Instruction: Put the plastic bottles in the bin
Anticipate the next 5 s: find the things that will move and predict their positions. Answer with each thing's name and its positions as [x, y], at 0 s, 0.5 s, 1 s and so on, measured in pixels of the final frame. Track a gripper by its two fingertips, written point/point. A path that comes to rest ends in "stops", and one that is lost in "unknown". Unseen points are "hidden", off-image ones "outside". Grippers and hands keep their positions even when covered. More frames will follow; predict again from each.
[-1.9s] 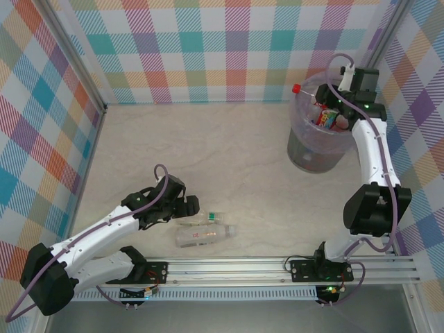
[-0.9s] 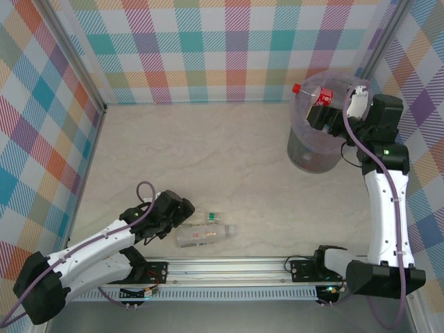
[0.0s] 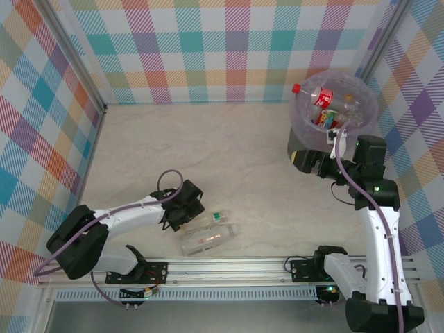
small clear bottle with green label: [204, 221] [206, 219] [208, 214] [206, 213] [207, 208] hidden [329, 86] [337, 95] [331, 100] [328, 102] [329, 107]
clear bottle with white cap: [209, 238] [208, 239] [208, 239] [208, 239] [208, 239] [208, 239] [208, 239] [208, 239] [209, 236] [208, 226] [204, 214]
robot's left gripper: [183, 222]/[198, 210] [187, 206]/[205, 194] [146, 193]/[162, 176] [146, 204]/[162, 187] [147, 205]/[162, 187] [159, 203]/[174, 188] [180, 195]/[201, 196] [198, 215]/[218, 231] [206, 216]/[222, 235] [205, 216]/[218, 233] [200, 208]/[212, 218]
robot's right gripper: [293, 155]/[309, 158] [248, 209]/[262, 198] [215, 226]/[224, 206] [199, 223]/[208, 207] [204, 216]/[212, 204] [224, 155]/[236, 147] [315, 88]/[333, 86] [335, 94]/[351, 95] [327, 94]/[342, 95] [320, 105]/[334, 102] [322, 111]/[342, 103]

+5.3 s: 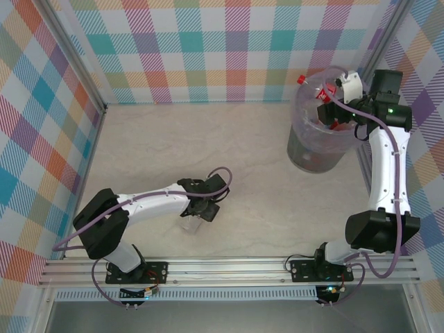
small clear bottle with green label: [330, 113] [322, 109] stops
clear bottle with white cap: [201, 207] [204, 201] [207, 194] [212, 185] [227, 182] [235, 184] [239, 186] [241, 188] [269, 152] [335, 107] [358, 90]
robot's left gripper: [196, 203]/[209, 211] [198, 198]/[212, 204] [202, 191]/[216, 196] [206, 179]/[220, 183] [223, 175]/[235, 180] [233, 180]/[245, 185] [237, 182]/[249, 187] [241, 183]/[252, 188] [213, 173]/[236, 178] [199, 177]/[224, 179] [198, 178]/[223, 180]
robot's right gripper: [321, 110]/[343, 102] [321, 97]/[331, 95] [317, 104]/[327, 104] [286, 122]/[303, 118] [259, 165]/[277, 165] [255, 167]/[273, 169] [243, 167]/[257, 169] [242, 167]/[250, 168] [263, 125]/[275, 123] [357, 59]/[378, 59] [362, 73]/[381, 73]

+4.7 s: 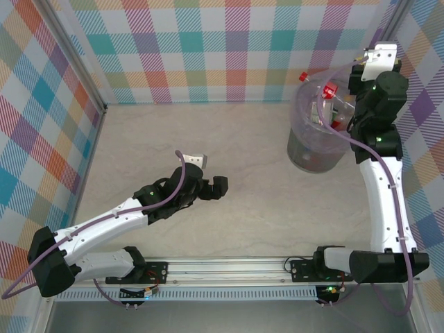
small clear bottle with green label: [322, 111] [322, 111] [321, 111] [318, 111] [315, 113] [310, 114] [292, 117] [247, 125] [221, 138] stops
clear bottle with white cap: [361, 89] [356, 91] [351, 92] [345, 104] [337, 110] [328, 112] [308, 115] [264, 120] [238, 134] [241, 134] [243, 135]
bin with purple liner: [329, 121] [329, 121] [329, 121] [329, 121] [329, 121] [325, 123] [308, 126] [264, 129] [236, 142] stops
cola bottle with red cap: [330, 92] [330, 92] [330, 92] [329, 93] [328, 94] [327, 92] [310, 91] [260, 94] [230, 106] [231, 110] [231, 114]
bottle with multicoloured label: [326, 119] [326, 119] [326, 119] hidden hidden hidden hidden hidden [231, 140] stops
clear bottle with yellow cap: [350, 114] [350, 114] [350, 114] hidden hidden [345, 120] [331, 122] [284, 127] [258, 137] stops
robot's left gripper: [198, 178]/[223, 180] [198, 178]/[223, 180] [200, 180]/[225, 182] [202, 181]/[226, 183] [200, 180]/[224, 182] [199, 180]/[224, 182] [199, 180]/[223, 183] [181, 178]/[206, 178] [165, 175]/[190, 172] [149, 166]/[176, 162] [117, 176]/[142, 166]
robot's right gripper: [366, 59]/[387, 59] [357, 75]/[376, 75] [354, 70]/[372, 70] [339, 93]/[355, 95] [333, 97]/[347, 100] [323, 97]/[336, 100] [308, 102]/[318, 105] [255, 110]/[264, 110] [230, 124]/[244, 121] [260, 112]/[283, 110] [312, 150]/[336, 159]

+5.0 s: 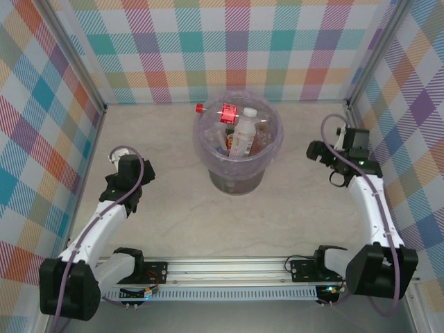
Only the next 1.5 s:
robot's left gripper: [117, 176]/[142, 166] [134, 172]/[157, 166] [138, 167]/[161, 164] [138, 165]/[162, 162]
robot's right gripper: [312, 149]/[336, 158] [301, 166]/[323, 172] [293, 164]/[316, 165] [294, 160]/[317, 161]

